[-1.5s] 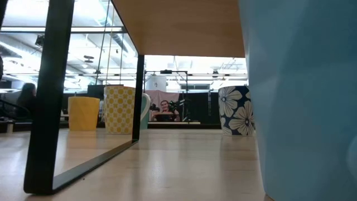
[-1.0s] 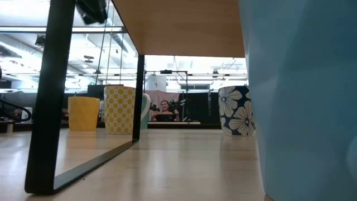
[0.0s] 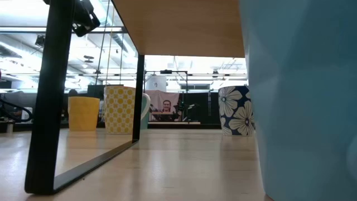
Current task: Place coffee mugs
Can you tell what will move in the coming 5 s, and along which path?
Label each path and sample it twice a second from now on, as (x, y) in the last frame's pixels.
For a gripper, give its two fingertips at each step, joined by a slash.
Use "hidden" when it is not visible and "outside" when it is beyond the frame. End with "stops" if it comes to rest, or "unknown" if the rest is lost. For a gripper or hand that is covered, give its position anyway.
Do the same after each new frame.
robot's left gripper: (86, 25)/(76, 12) (83, 24)/(72, 11) (87, 26)/(78, 14) (87, 26)/(78, 14) (88, 27)/(79, 15) (87, 28)/(78, 16) (86, 27)/(76, 16) (80, 23)/(68, 10) stops

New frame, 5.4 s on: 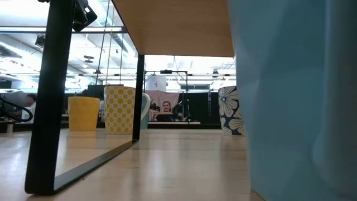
light blue faceted mug: (301, 96) (301, 96) (325, 94) (332, 93) (337, 92) (331, 93) (327, 93) hidden hidden hidden hidden

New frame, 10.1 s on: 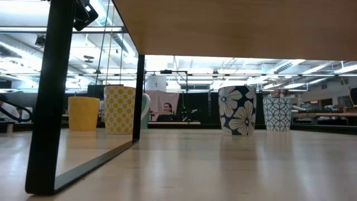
robot's left gripper: (81, 19)/(69, 7) (81, 19)/(69, 7) (81, 19)/(69, 7) (81, 19)/(69, 7) (81, 19)/(69, 7) (81, 19)/(69, 7) (81, 19)/(69, 7) (89, 15)/(78, 2) (109, 28)/(103, 17) (123, 40)/(121, 33) (130, 49)/(130, 45)

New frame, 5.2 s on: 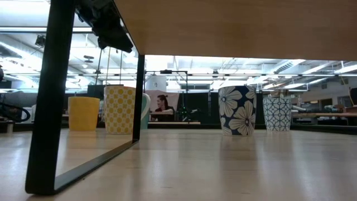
robot's left gripper: (130, 51)/(131, 47) (130, 52)/(131, 48) (130, 52)/(131, 48) (135, 51)/(137, 48) (137, 67)/(139, 66) (139, 88)/(139, 88) (136, 97)/(136, 98) (137, 99)/(137, 100) (140, 98)/(140, 97) (145, 96)/(146, 95) (147, 95)/(149, 94)
robot's right gripper: outside outside (241, 12)/(241, 15) (234, 35)/(235, 38) (227, 38)/(228, 41) stops

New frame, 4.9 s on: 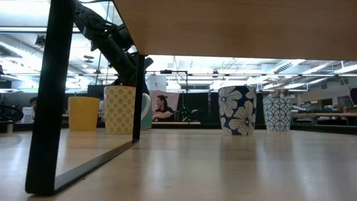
robot's left gripper: (147, 95)/(149, 94) (147, 94)/(149, 93) (146, 94)/(149, 93) (146, 94)/(150, 92) (152, 88)/(155, 86) (153, 72)/(155, 72) (135, 79)/(139, 78) (132, 85)/(135, 83) (134, 97)/(137, 96) (135, 102)/(138, 101) (135, 102)/(138, 101)

